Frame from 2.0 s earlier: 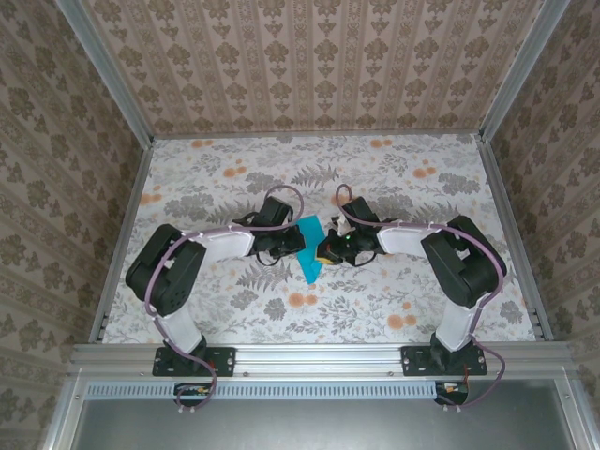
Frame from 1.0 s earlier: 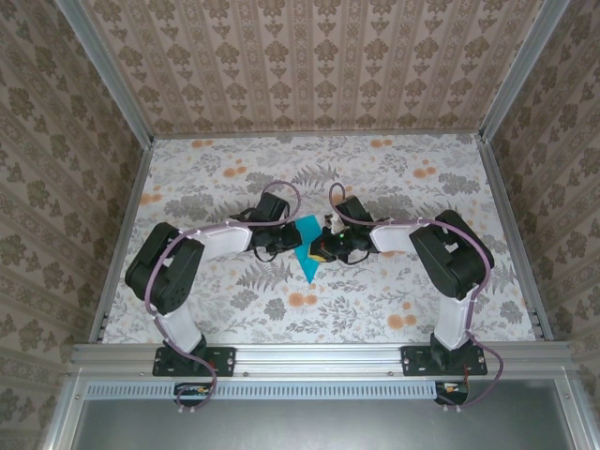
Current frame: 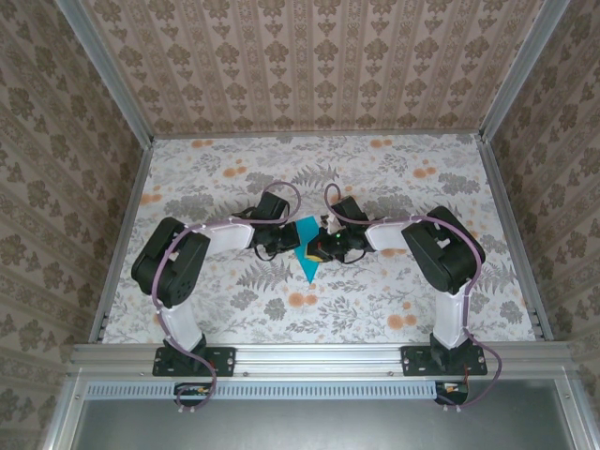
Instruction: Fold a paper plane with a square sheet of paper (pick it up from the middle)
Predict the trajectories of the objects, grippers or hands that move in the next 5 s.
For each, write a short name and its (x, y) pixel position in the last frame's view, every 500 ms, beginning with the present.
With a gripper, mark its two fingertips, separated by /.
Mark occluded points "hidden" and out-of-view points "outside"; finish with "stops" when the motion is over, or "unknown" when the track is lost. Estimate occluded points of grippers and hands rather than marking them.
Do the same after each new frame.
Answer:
robot's left gripper: (296, 244)/(296, 244) (296, 244)/(297, 244) (297, 245)/(298, 244) (297, 245)/(298, 244) (297, 245)/(298, 244) (298, 244)/(298, 244) (298, 244)/(298, 244) (296, 245)/(300, 243) (285, 238)/(289, 235) (301, 247)/(301, 247) (303, 254)/(303, 254)

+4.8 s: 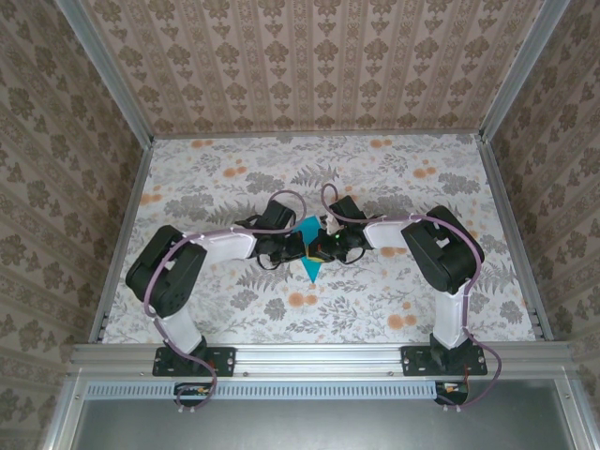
robot's left gripper: (302, 254)/(302, 254) (301, 256)/(302, 256) (299, 256)/(299, 255) (296, 254)/(296, 254) (298, 247)/(302, 246) (308, 262)/(310, 261) (305, 271)/(306, 271) (304, 274)/(304, 274) (303, 274)/(303, 274) stops
robot's right gripper: (308, 257)/(308, 257) (309, 254)/(309, 255) (315, 246)/(316, 247) (314, 255)/(315, 255) (314, 255)/(315, 255) (314, 254)/(315, 254) (315, 254)/(315, 254) (313, 248)/(313, 248) (307, 263)/(308, 263) (317, 253)/(317, 253) (321, 245)/(321, 245)

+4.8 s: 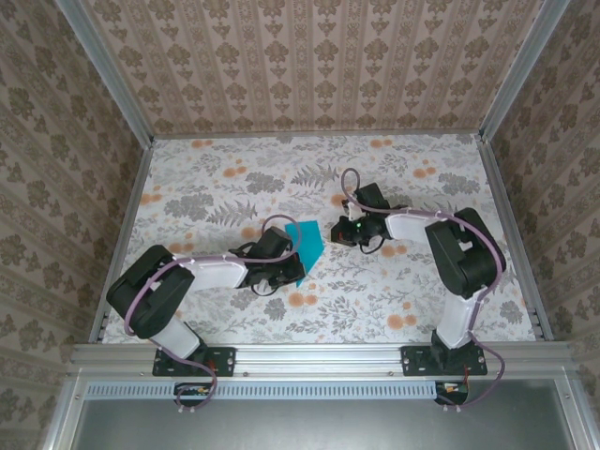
teal folded paper: (303, 247) (302, 247) (301, 247) (300, 247) (300, 247) (302, 247) (306, 246) (309, 245) (309, 244) (310, 242) (319, 236)
robot's left gripper: (300, 274)/(300, 274) (297, 273)/(297, 273) (296, 271)/(297, 271) (302, 269)/(302, 269) (299, 277)/(299, 277) (289, 289)/(289, 289) (296, 264)/(300, 263) (297, 256)/(301, 256) (295, 255)/(299, 254) (293, 254)/(297, 253) (288, 248)/(301, 245)
robot's right gripper: (330, 240)/(330, 240) (308, 257)/(308, 257) (309, 258)/(309, 258) (309, 258)/(309, 258) (309, 258)/(309, 258) (309, 258)/(309, 258) (317, 253)/(320, 254) (325, 240)/(335, 246) (317, 245)/(325, 251) (311, 248)/(315, 251) (325, 239)/(325, 239)

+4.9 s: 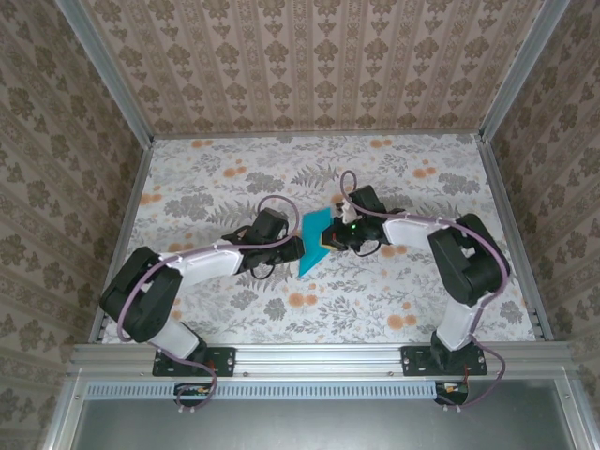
teal folded paper: (315, 238) (335, 230) (335, 232) (336, 234) (338, 236) (341, 239) stops
robot's left gripper: (289, 251)/(300, 249) (286, 235)/(308, 235) (305, 240)/(325, 251) (313, 239)/(327, 249) (321, 245)/(325, 249) (324, 249)/(325, 250) (330, 251)/(330, 251) (329, 256)/(329, 256) (330, 254)/(330, 254) (331, 255)/(331, 255) (323, 250)/(330, 251)
robot's right gripper: (320, 244)/(321, 244) (339, 238)/(340, 238) (335, 236)/(335, 236) (333, 236)/(334, 236) (331, 233)/(336, 237) (336, 222)/(353, 237) (344, 227)/(360, 238) (339, 233)/(351, 242) (340, 239)/(351, 246) stops

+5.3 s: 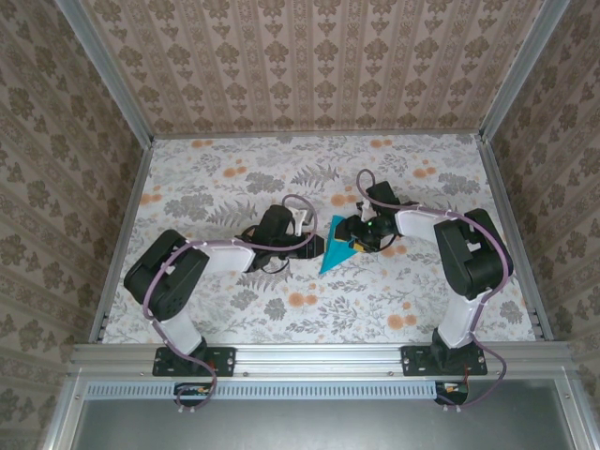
robot's left gripper: (320, 246)/(325, 246) (331, 253)/(333, 253) stops

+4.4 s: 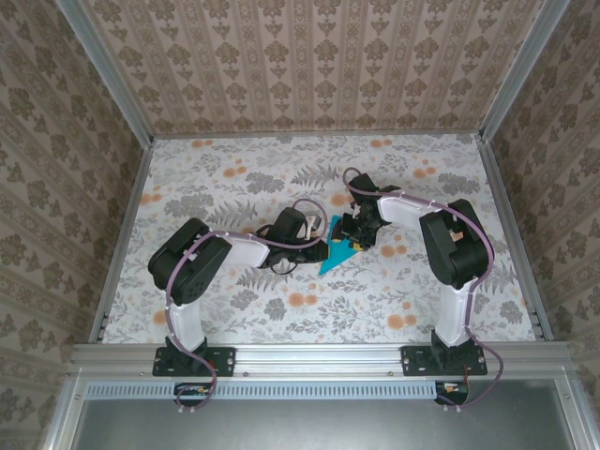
robot's right gripper: (337, 244)/(352, 250) (337, 244)/(352, 250) (337, 244)/(352, 250) (340, 245)/(352, 250) (341, 245)/(353, 250) (340, 245)/(353, 250) (340, 244)/(353, 250) (344, 247)/(353, 251) (343, 245)/(353, 249) (343, 238)/(353, 242) (333, 237)/(339, 240)

